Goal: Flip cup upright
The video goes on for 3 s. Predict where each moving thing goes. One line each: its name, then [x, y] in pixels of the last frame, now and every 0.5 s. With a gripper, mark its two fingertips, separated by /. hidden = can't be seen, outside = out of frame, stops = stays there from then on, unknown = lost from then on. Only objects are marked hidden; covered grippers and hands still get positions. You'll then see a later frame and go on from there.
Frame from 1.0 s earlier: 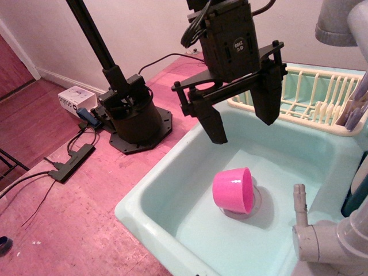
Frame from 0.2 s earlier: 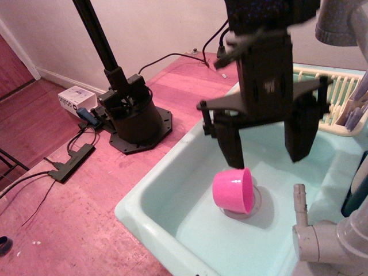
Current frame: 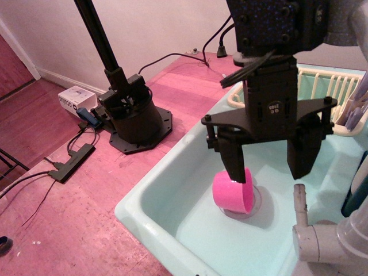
pink plastic cup: [233, 191] [233, 191] [233, 191] [233, 191] [225, 186] [229, 195] [227, 200]
black robot gripper: [241, 182]/[296, 178] [220, 195]/[267, 195] [209, 193]/[251, 193] [205, 195]/[246, 196] [196, 194]/[219, 195] [200, 196]/[222, 197] [199, 194]/[235, 195]

